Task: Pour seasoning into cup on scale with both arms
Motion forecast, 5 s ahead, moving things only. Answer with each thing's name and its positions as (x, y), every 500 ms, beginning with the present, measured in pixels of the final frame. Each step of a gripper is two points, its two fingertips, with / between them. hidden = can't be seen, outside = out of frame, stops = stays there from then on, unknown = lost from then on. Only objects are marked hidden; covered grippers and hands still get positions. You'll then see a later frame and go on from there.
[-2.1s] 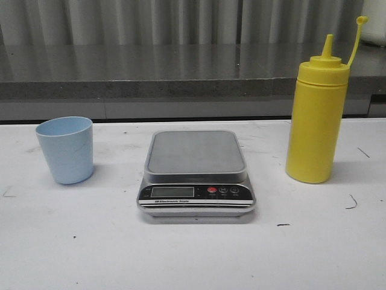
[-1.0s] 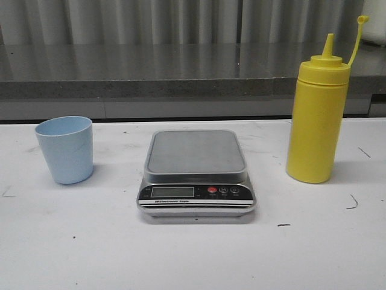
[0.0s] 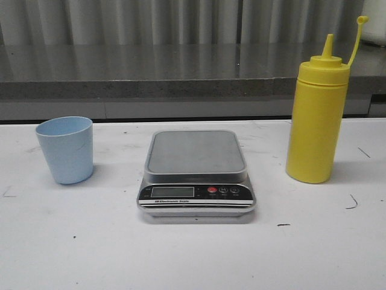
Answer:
light blue cup: (66, 150) (66, 150) (66, 150) (66, 150) (66, 150) (70, 137) (94, 109) (185, 95) (193, 117) (194, 122) (194, 122)
left gripper: outside outside outside outside (15, 129)/(55, 128) (43, 131)/(67, 126) (70, 104)/(78, 100) (163, 90)/(170, 86) (171, 111)/(179, 108) (159, 113)/(187, 111) (90, 33)/(123, 30)

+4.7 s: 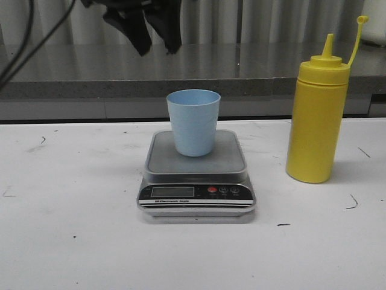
yellow squeeze bottle: (317, 115) (317, 115) (317, 115) (317, 115) (317, 115) (317, 115) (317, 115) (317, 115) (317, 115) (315, 111) (314, 79)
left gripper: (144, 55)/(173, 53) (46, 14)/(83, 10) outside outside outside outside outside outside outside outside outside
right gripper: outside outside outside outside outside outside (338, 134)/(372, 127) (299, 136)/(346, 126) (283, 135)/(336, 129) (280, 133)/(334, 127) (280, 107)/(333, 98)

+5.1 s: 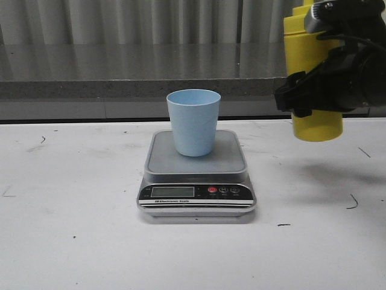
yellow squeeze bottle: (314, 69) (293, 40) (285, 45) (279, 53) (279, 51) (280, 49) (295, 29) (357, 8) (362, 32) (346, 64) (337, 95)
right gripper: (280, 98)/(334, 89) (282, 75)/(316, 47) (297, 76)/(308, 31) (302, 75)/(293, 28) (303, 71)/(290, 24) (302, 70)/(291, 23) (295, 58)/(310, 15) (335, 28)/(376, 0) (327, 61)/(384, 51) (309, 92)/(366, 87) (301, 120)/(355, 114)

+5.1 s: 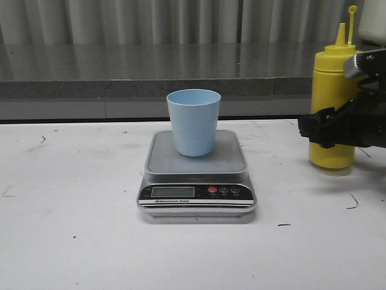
yellow squeeze bottle: (335, 103) (340, 109) stops

